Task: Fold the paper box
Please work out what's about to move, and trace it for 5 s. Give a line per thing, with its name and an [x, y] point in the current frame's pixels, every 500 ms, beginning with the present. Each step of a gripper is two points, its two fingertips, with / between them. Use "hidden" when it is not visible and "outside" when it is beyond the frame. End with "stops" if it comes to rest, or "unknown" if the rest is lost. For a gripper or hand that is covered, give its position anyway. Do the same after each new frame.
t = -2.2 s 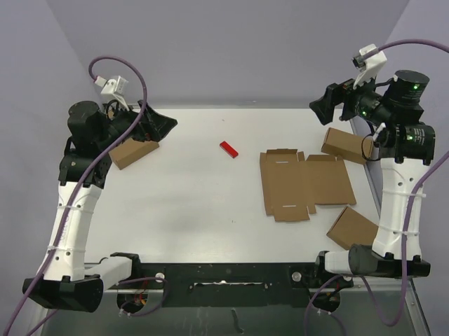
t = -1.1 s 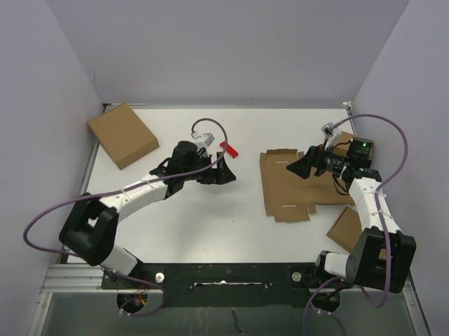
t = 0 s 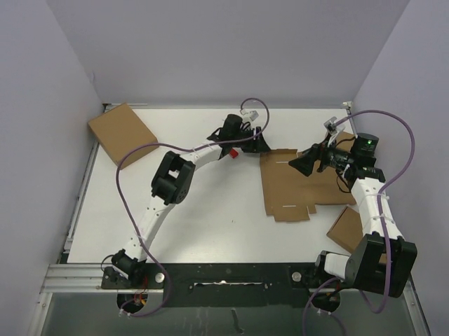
unfolded cardboard box blank: [302, 183] [305, 185] [291, 191] [271, 197] [257, 203] [243, 208] [240, 209] [240, 209] [240, 210] [241, 205] [244, 196]
robot's left gripper: [262, 150]/[270, 151] [270, 155]/[272, 155] [253, 165]/[254, 166] [207, 183]/[209, 183] [176, 197]/[199, 197] [203, 166]/[218, 165] [226, 159]/[238, 162] [236, 170]/[243, 172] [240, 173]/[241, 173] [230, 172]/[231, 172] [225, 162]/[227, 162]
robot's right gripper: [290, 162]/[303, 152] [291, 162]/[305, 152] [291, 162]/[305, 152] [289, 162]/[302, 152] [287, 165]/[298, 158] [287, 167]/[297, 161] [289, 169]/[300, 164] [289, 171]/[300, 167] [289, 171]/[300, 166] [287, 171]/[297, 167] [271, 177]/[281, 174]

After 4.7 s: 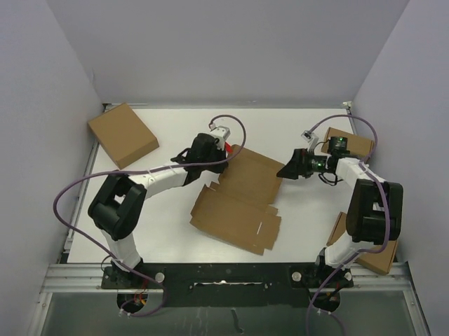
unfolded cardboard box blank: [242, 200] [246, 193] [248, 191] [247, 191] [251, 193] [253, 196] [253, 195] [254, 194] [256, 190] [256, 186] [256, 184]
robot's left gripper: [226, 164]/[228, 164] [225, 159]/[227, 160] [226, 158]/[227, 159] [223, 157]/[224, 157] [229, 158]/[230, 159] [232, 161]/[232, 162] [227, 157]/[230, 159] [207, 162]/[208, 163] [215, 173]/[216, 175] [216, 174]/[216, 178] [220, 179]/[219, 185]
robot's right gripper: [277, 175]/[287, 172] [272, 177]/[281, 175] [276, 174]/[277, 174] [274, 174]/[275, 173] [278, 169]/[282, 166] [279, 169]/[280, 167] [280, 168]/[280, 168] [280, 169]/[280, 168] stops

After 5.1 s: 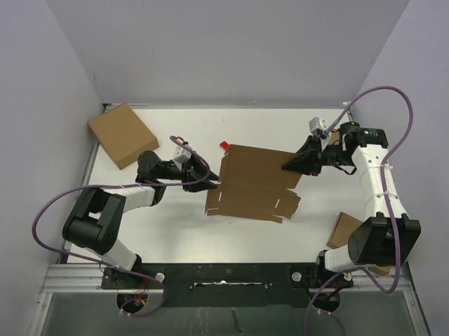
unfolded cardboard box blank: [256, 183] [256, 184] [257, 182] [257, 180] [258, 179] [259, 175] [260, 174] [260, 174] [260, 179] [262, 173] [265, 154]
robot's left gripper: [219, 178]/[218, 186] [227, 180]/[226, 187] [223, 172]/[222, 183] [212, 169]/[212, 181] [223, 178]/[223, 189] [226, 176]/[226, 183] [228, 175]/[228, 181] [230, 176]/[229, 180] [233, 177]/[233, 179] [228, 167]/[229, 179] [187, 151]/[194, 155]
robot's right gripper: [282, 166]/[282, 165] [282, 167]/[282, 165] [282, 167]/[282, 165] [282, 166]/[282, 165] [282, 166]/[282, 165] [283, 166]/[283, 165] [283, 166]/[283, 164] [284, 165]/[284, 163] [285, 164]/[285, 163] [287, 161]/[287, 160] [292, 137]/[292, 136]

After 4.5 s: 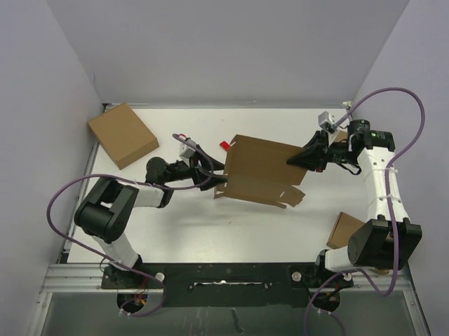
unfolded cardboard box blank: [262, 172] [265, 152] [267, 132] [269, 118] [271, 116] [271, 116] [271, 117] [270, 119] [270, 121] [272, 124] [274, 124]
robot's left gripper: [226, 166]/[227, 178] [187, 153]/[193, 156] [189, 168]/[194, 164] [201, 154]/[205, 150] [201, 145]/[202, 141] [211, 141]/[212, 139] [211, 143]/[211, 142] [206, 146]/[207, 147] [205, 149]/[208, 154] [210, 153]/[214, 159] [218, 155]/[219, 158]
robot's right gripper: [287, 161]/[287, 159] [292, 135]/[293, 134] [297, 113]/[297, 113] [309, 95]/[309, 95] [310, 95]/[310, 95] [310, 96]/[310, 96] [311, 96]/[311, 95] [310, 97]/[310, 97] stops

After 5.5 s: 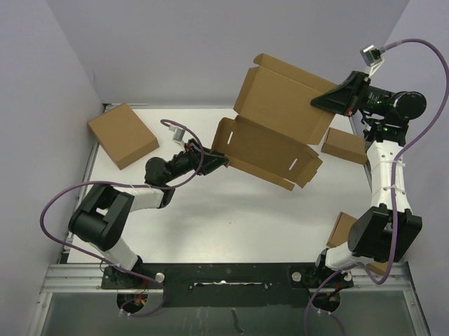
unfolded cardboard box blank: [276, 125] [276, 123] [276, 120] [275, 120] [275, 119] [275, 120] [275, 120] [273, 122] [268, 131] [269, 139] [266, 141]
robot's left gripper: [227, 155]/[228, 158] [228, 156]/[228, 157] [210, 163]/[215, 169] [218, 168]/[223, 174] [227, 168]/[233, 173] [233, 163]/[240, 166] [237, 157]/[242, 160] [239, 156]/[239, 156] [235, 157]/[236, 157] [211, 183]/[216, 179] [230, 149]/[238, 142]
robot's right gripper: [311, 101]/[310, 100] [312, 100]/[311, 100] [313, 98]/[313, 98] [314, 96]/[314, 96] [313, 98]/[313, 97] [313, 98]/[313, 98] [312, 100]/[312, 100] [309, 104]/[309, 104] [292, 121]/[292, 121] [297, 121]/[297, 121] [294, 125]/[294, 126]

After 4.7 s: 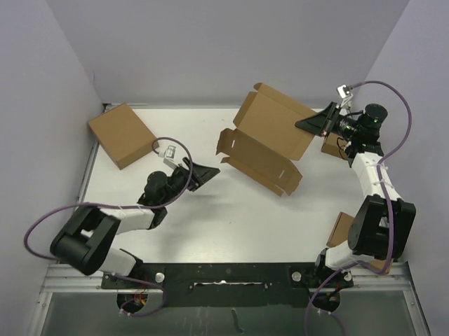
unfolded cardboard box blank: [268, 139] [264, 142] [261, 138] [259, 133] [259, 134] [260, 135] [261, 134] [264, 140] [264, 151] [262, 176] [263, 181]
robot's left gripper: [213, 174]/[219, 170] [239, 148]/[249, 139] [242, 146]/[253, 135] [246, 136]/[248, 134] [247, 141]/[252, 134] [261, 154]/[266, 147] [265, 151]/[267, 149] [244, 164]/[258, 159] [174, 153]/[192, 156] [184, 174]/[197, 175] [196, 185]/[206, 185]
robot's right gripper: [296, 124]/[296, 124] [290, 125]/[290, 125] [282, 125]/[282, 125] [278, 130]/[278, 131] [278, 132]/[278, 132] [278, 133]/[278, 133] [280, 132]/[281, 133] [286, 132]/[287, 132] [289, 132]/[289, 132] [283, 146]/[284, 146] [282, 153]/[282, 153]

